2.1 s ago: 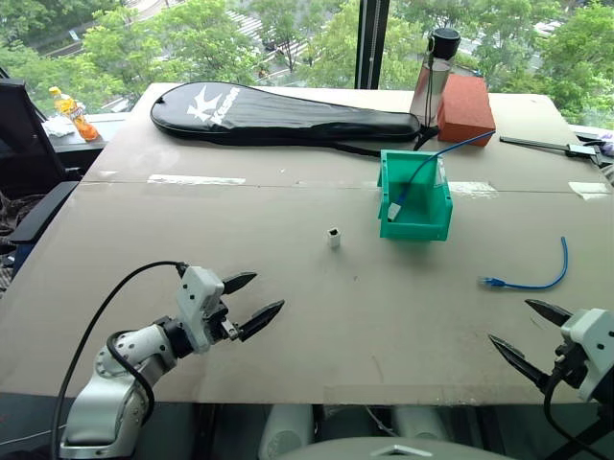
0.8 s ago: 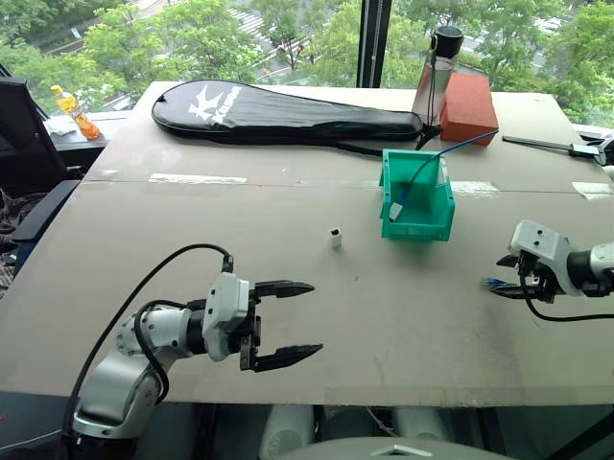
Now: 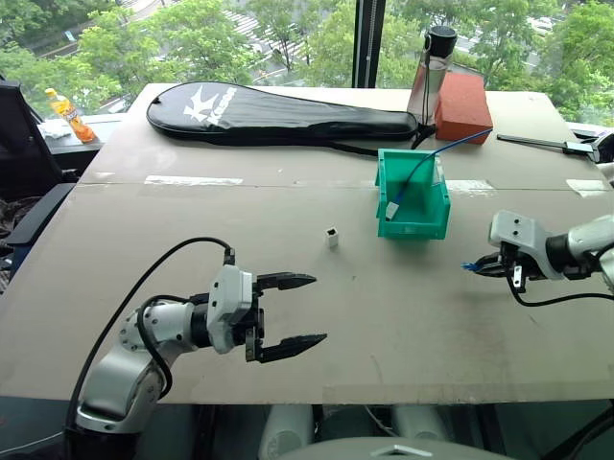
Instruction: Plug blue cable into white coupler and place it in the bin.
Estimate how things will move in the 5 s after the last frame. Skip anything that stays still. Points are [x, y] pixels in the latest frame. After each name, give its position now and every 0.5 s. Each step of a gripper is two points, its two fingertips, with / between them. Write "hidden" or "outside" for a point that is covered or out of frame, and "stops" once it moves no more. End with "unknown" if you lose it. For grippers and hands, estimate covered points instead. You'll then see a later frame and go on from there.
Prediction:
blue network cable: [518, 260] [457, 259] [455, 261] [457, 261] [459, 262] [455, 261] [459, 261] [480, 241] [501, 216] [507, 205] [505, 195]
left gripper: [317, 279]/[327, 334] [314, 280]/[327, 335] [312, 283]/[325, 337] [331, 270]/[344, 319] [354, 255]/[367, 295] [398, 253]/[411, 289] [415, 269]/[418, 275] [427, 244]/[431, 254] [432, 230]/[436, 239] [432, 221]/[436, 230] [424, 204]/[431, 225]
right gripper: [474, 264]/[473, 272] [419, 264]/[418, 271] [418, 268]/[419, 276] [438, 267]/[428, 297] [465, 270]/[439, 314] [501, 285]/[467, 329] [509, 285]/[472, 325] [466, 284]/[434, 289] [453, 247]/[430, 248] [447, 221]/[434, 222] [436, 198]/[431, 201]

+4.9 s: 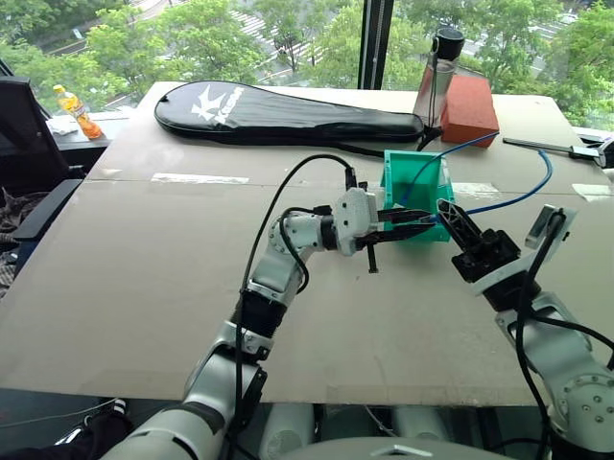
blue network cable: [511, 196] [510, 197] [516, 199] [523, 188] [523, 181] [462, 188] [422, 199] [414, 205] [410, 213] stops
white coupler: hidden hidden [337, 237] [339, 237] [390, 253] [424, 274] stops
left gripper: [432, 214]/[436, 223] [382, 213]/[392, 233] [330, 223]/[342, 243] [345, 231]/[350, 239] [397, 248]/[399, 260] [432, 268]/[435, 280] [428, 269]/[431, 281] stops
right gripper: [443, 200]/[437, 201] [441, 203]/[435, 206] [446, 209]/[441, 213] [449, 197]/[444, 202] [455, 225]/[448, 230] [438, 242]/[436, 249] [413, 251]/[411, 259] [413, 254]/[411, 262] [413, 257]/[411, 265] stops

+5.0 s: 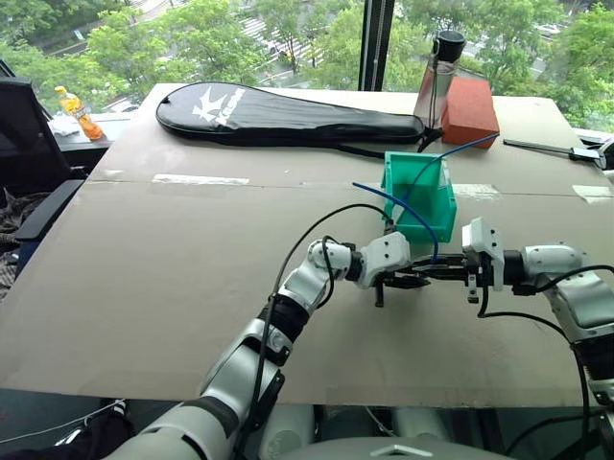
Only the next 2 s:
blue network cable: [413, 216] [404, 203] [391, 149] [394, 126] [400, 170]
white coupler: [421, 278] [420, 268] [422, 221] [426, 188] [427, 212]
left gripper: [428, 273]/[431, 283] [427, 262]/[430, 271] [429, 211]/[433, 219] [439, 167]/[443, 172] [446, 175]/[452, 181]
right gripper: [414, 260]/[413, 269] [434, 240]/[426, 259] [493, 224]/[467, 255] [543, 248]/[504, 274] [556, 251]/[515, 275]

